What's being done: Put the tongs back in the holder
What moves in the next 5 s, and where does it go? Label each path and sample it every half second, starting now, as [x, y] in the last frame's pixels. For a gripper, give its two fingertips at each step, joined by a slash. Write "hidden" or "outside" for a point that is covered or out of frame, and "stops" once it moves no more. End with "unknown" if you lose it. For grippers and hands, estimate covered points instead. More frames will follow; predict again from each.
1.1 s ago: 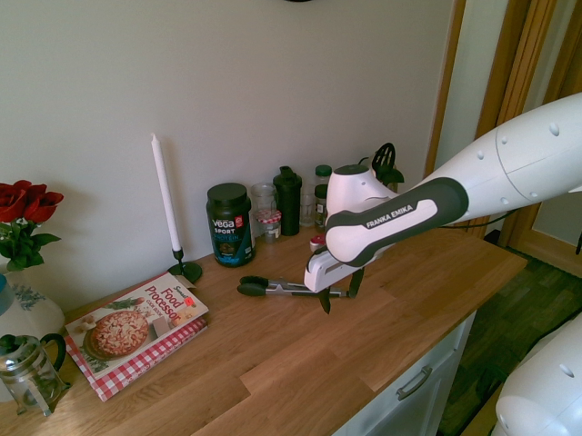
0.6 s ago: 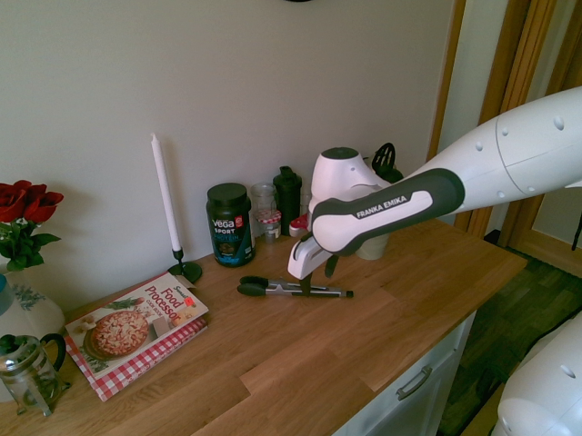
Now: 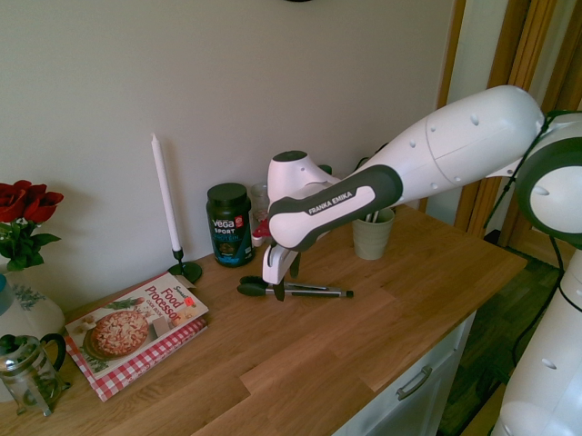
black-tipped metal tongs: [292, 289] [292, 285] [292, 284] [292, 284] [293, 283] [293, 282] [293, 283] [294, 283] [301, 254] [317, 189] [350, 144]
robot gripper: [281, 301]/[294, 277] [264, 311]/[277, 286] [256, 294]/[270, 272] [267, 303]/[278, 280] [270, 303]/[282, 281] [272, 297]/[281, 282] [274, 292]/[279, 284] [275, 287]/[279, 282] [285, 253]/[289, 249] [310, 179]/[314, 176] [344, 133]/[348, 132]

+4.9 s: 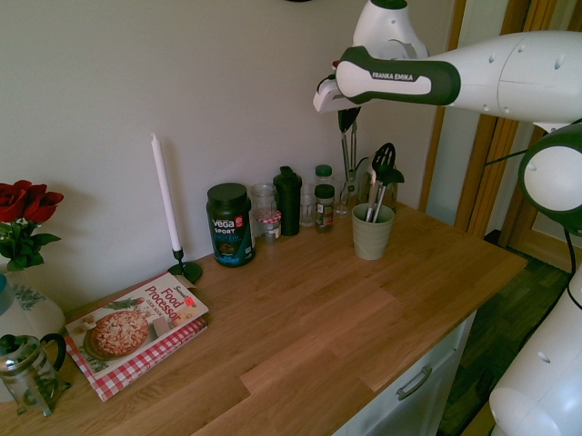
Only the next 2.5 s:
black-tipped metal tongs: [349, 142] [358, 155] [365, 164] [367, 196] [367, 205] [365, 208]
robot gripper: [343, 132]/[346, 130] [352, 144]/[356, 142] [359, 150]/[363, 148] [363, 178]/[366, 176] [360, 189]/[365, 186] [351, 190]/[373, 181]

